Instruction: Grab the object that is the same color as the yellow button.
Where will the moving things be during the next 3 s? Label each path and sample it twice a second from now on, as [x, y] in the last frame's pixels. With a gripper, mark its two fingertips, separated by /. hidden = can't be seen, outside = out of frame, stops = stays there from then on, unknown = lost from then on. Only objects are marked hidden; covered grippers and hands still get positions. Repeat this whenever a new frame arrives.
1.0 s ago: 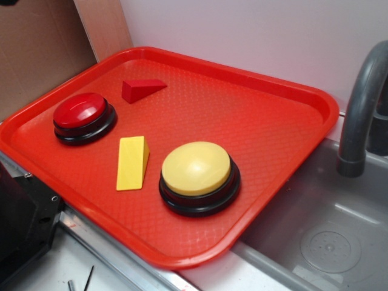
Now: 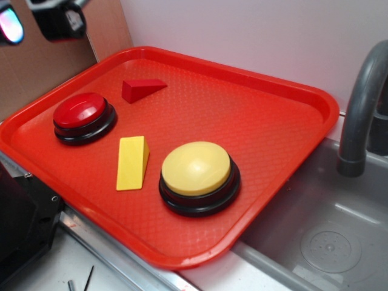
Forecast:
yellow wedge block: [132, 162] [132, 162] [132, 162] [136, 162] [137, 163] [101, 122] [65, 81]
robot's right gripper: [18, 39]/[68, 34] [65, 91]/[117, 83] [103, 130]/[152, 124] [118, 159]/[166, 157] [128, 160]/[166, 157] [108, 152]/[145, 148] [77, 79]/[109, 81]

